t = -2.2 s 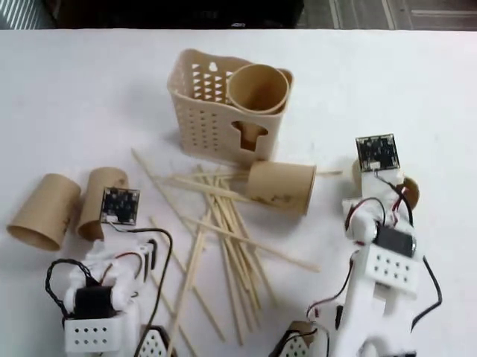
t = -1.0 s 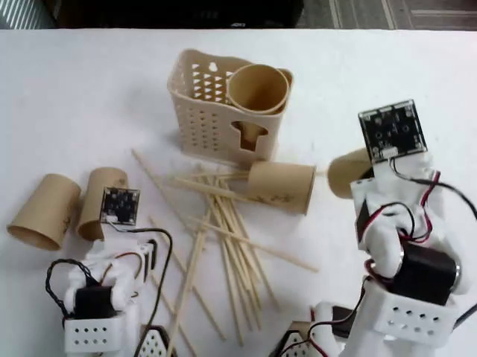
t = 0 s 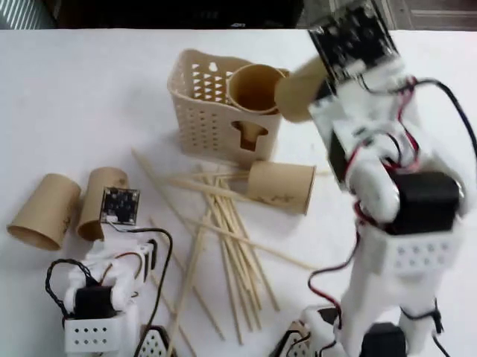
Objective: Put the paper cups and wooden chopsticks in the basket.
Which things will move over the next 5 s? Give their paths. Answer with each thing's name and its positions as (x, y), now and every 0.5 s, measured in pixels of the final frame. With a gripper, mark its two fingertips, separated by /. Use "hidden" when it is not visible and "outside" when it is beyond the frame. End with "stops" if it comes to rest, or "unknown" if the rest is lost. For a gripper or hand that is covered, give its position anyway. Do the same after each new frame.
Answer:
brown paper cup: (317, 87) (292, 87) (267, 86) (261, 88) (259, 91) (257, 93) (257, 94) (258, 91) stops
brown paper cup: (282, 187) (282, 187) (282, 187) (282, 187) (282, 187) (282, 187) (282, 187) (281, 183) (290, 182) (305, 186) (306, 189)
left gripper: (119, 237)/(125, 237) (119, 237)/(125, 237) (119, 237)/(125, 237) (115, 235)/(130, 235) (110, 234)/(136, 232) (105, 232)/(142, 230) (86, 207)/(122, 204) (62, 201)/(97, 199) (48, 201)/(81, 207) (54, 203)/(83, 224) (63, 201)/(85, 222)
right gripper: (329, 82)/(350, 77) (301, 85)/(322, 78) (273, 89)/(293, 79) (276, 115)/(302, 106) (288, 148)/(321, 141) (300, 181)/(339, 175) (298, 191)/(331, 186) (291, 192)/(319, 187) (294, 192)/(318, 187) (305, 195)/(328, 190) (306, 196)/(328, 192)

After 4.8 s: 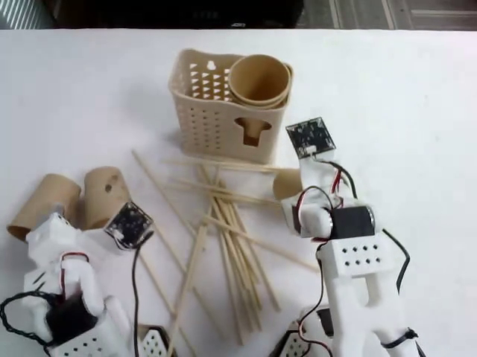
brown paper cup: (306, 189) (306, 189) (306, 189) (319, 191) stops
brown paper cup: (107, 202) (100, 192) (104, 203) (101, 205) (100, 205) (103, 205) (107, 206) (106, 207) (105, 208) (105, 209) (109, 206)
left gripper: (60, 205)/(86, 232) (69, 195)/(83, 207) (75, 184)/(82, 189) (73, 189)/(79, 193) (47, 207)/(75, 231) (73, 204)/(91, 229) (81, 206)/(98, 229) (82, 217)/(103, 239) (83, 228)/(108, 248) (86, 234)/(112, 252) (98, 220)/(112, 234)
right gripper: (306, 196)/(328, 192) (306, 196)/(328, 192) (306, 196)/(329, 192) (319, 195)/(340, 192) (317, 198)/(338, 194) stops

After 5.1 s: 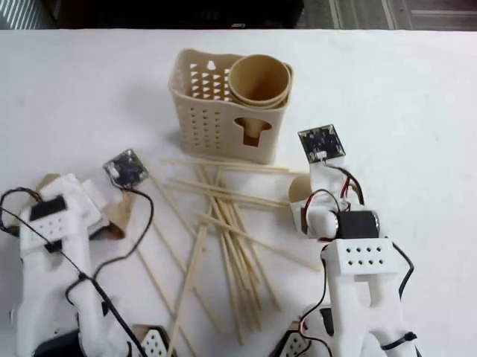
brown paper cup: (320, 193) (320, 193) (320, 193) (320, 193) (322, 193) (322, 193) (322, 193) (322, 193) (322, 193) (324, 194) (331, 142)
brown paper cup: (110, 206) (121, 198) (135, 181) (178, 118) (237, 80) (254, 73) (261, 72) (263, 76) (259, 86) stops
left gripper: (101, 217)/(112, 231) (102, 197)/(116, 214) (104, 176)/(127, 195) (143, 115)/(158, 128) (207, 72)/(218, 82) (231, 56)/(241, 65) (243, 45)/(254, 54) (247, 38)/(261, 46) (238, 36)/(259, 42) (175, 54)/(198, 57) (135, 112)/(172, 113)
right gripper: (316, 200)/(337, 196) (316, 200)/(337, 196) (316, 200)/(337, 196) (316, 200)/(337, 196) (316, 200)/(337, 196) (316, 200)/(337, 196) (316, 200)/(337, 196) (316, 200)/(337, 196) (316, 200)/(337, 196) (316, 199)/(336, 195) (319, 157)/(337, 152)

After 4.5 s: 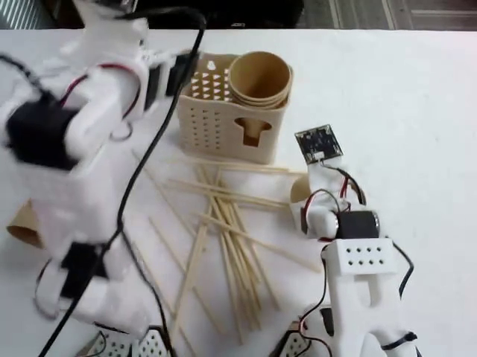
brown paper cup: (324, 194) (331, 142) (337, 89) (308, 64) (284, 57) (270, 59) (260, 77) (259, 81) stops
left gripper: (175, 54)/(198, 57) (135, 112)/(172, 113) (95, 170)/(145, 170) (103, 175)/(151, 175) (106, 178)/(152, 176) (105, 178)/(151, 177) (95, 180)/(141, 176) (47, 198)/(95, 202) (20, 221)/(54, 235) (21, 220)/(49, 239) (27, 213)/(52, 237)
right gripper: (316, 199)/(336, 195) (319, 157)/(337, 152) (322, 115)/(337, 109) (287, 83)/(304, 75) (264, 74)/(281, 65) (255, 75)/(291, 49) (246, 95)/(289, 71) (258, 163)/(296, 144) (275, 195)/(304, 181) (282, 200)/(306, 188) (286, 201)/(307, 190)

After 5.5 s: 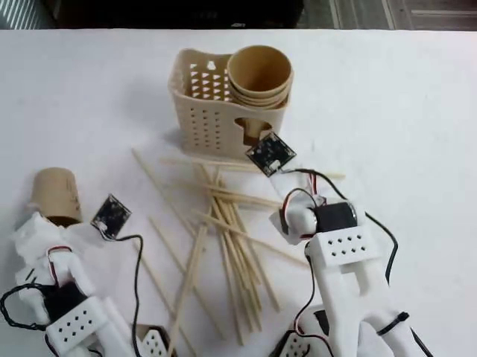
brown paper cup: (57, 200) (54, 192) (85, 187) (155, 144) (227, 98) (255, 79) (267, 67) (253, 63) (259, 74) stops
left gripper: (34, 208)/(51, 222) (31, 204)/(46, 214) (50, 188)/(66, 203) (116, 148)/(133, 162) (187, 105)/(203, 116) (223, 78)/(236, 87) (235, 65)/(248, 71) (233, 48)/(243, 55) (222, 46)/(249, 17) (167, 66)/(182, 60) (134, 102)/(143, 104)
right gripper: (286, 201)/(307, 190) (286, 201)/(307, 190) (286, 201)/(307, 190) (286, 201)/(307, 190) (286, 202)/(307, 190) (286, 202)/(307, 190) (286, 202)/(307, 190) (286, 202)/(307, 190) (286, 202)/(307, 190) (287, 197)/(305, 187) (277, 157)/(292, 150)

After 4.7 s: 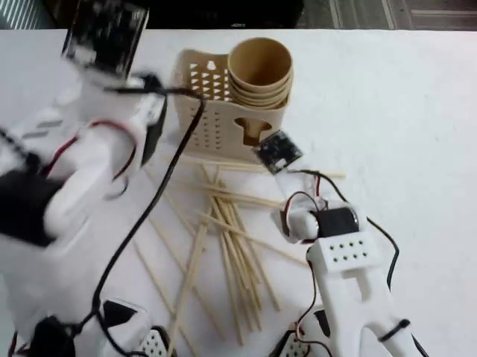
wooden chopstick: (237, 195) (237, 195) (237, 195) (237, 195) (237, 195) (237, 195) (237, 195) (237, 195) (238, 196) (235, 147) (233, 118)
left gripper: (145, 74)/(155, 77) (126, 120)/(134, 122) (107, 165)/(113, 167) (117, 184)/(123, 187) (110, 183)/(118, 184) (114, 188)/(121, 189) stops
right gripper: (288, 195)/(304, 186) (271, 131)/(283, 125) (253, 68)/(262, 65) (249, 84)/(259, 82) (267, 132)/(282, 128) (247, 185)/(261, 174) (230, 208)/(243, 192) (230, 201)/(237, 189) (230, 195)/(234, 189) (234, 153)/(240, 148) (237, 128)/(243, 123)

